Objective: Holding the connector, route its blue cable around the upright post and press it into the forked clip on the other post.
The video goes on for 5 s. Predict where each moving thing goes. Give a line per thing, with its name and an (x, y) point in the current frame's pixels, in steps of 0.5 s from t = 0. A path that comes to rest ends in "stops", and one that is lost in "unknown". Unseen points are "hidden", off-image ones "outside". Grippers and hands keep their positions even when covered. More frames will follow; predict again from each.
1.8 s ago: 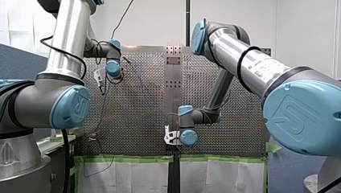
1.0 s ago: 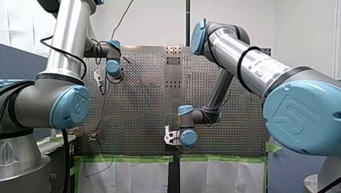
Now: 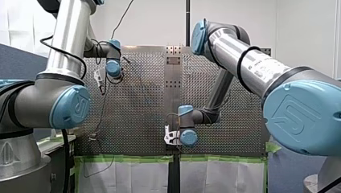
robot's left gripper: (117, 75) (117, 75) (117, 75) (117, 75) (117, 84) (116, 86) (116, 78) stops
robot's right gripper: (182, 136) (182, 136) (182, 136) (182, 136) (180, 139) (180, 140) (171, 130) (167, 130) (177, 142) (188, 147) (197, 147)

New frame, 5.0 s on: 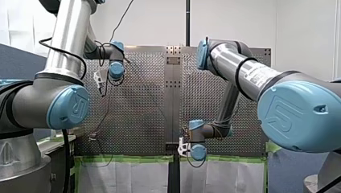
robot's left gripper: (115, 77) (115, 77) (115, 77) (115, 77) (115, 78) (115, 78) (115, 79) (112, 81) (111, 81) (110, 73) (110, 51)
robot's right gripper: (197, 147) (200, 158) (201, 172) (203, 163) (204, 152) (206, 146) (210, 147) stops

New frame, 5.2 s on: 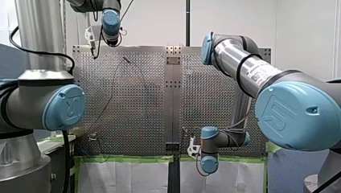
robot's left gripper: (111, 42) (116, 19) (115, 24) (122, 41) (122, 43) (121, 48) (120, 48) (118, 48) (119, 47) (128, 46) (138, 53)

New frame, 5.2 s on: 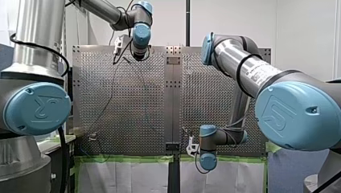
robot's left gripper: (139, 56) (136, 59) (136, 62) (135, 64) (135, 65) (140, 66) (140, 77) (143, 88) (144, 98) (147, 110) (148, 124)

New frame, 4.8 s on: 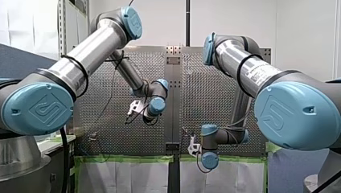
robot's left gripper: (148, 119) (150, 133) (154, 138) (157, 141) (158, 146) (161, 143) (161, 143) (161, 144) (161, 144) (164, 144) (167, 143)
robot's right gripper: (208, 145) (206, 145) (201, 145) (201, 145) (199, 145) (197, 144) (198, 144) (198, 144) (199, 144) (202, 143) (203, 140)

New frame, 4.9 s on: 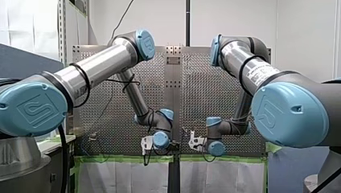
robot's left gripper: (166, 143) (171, 141) (174, 140) (175, 140) (177, 136) stops
robot's right gripper: (202, 141) (207, 140) (211, 139) (211, 139) (215, 138) stops

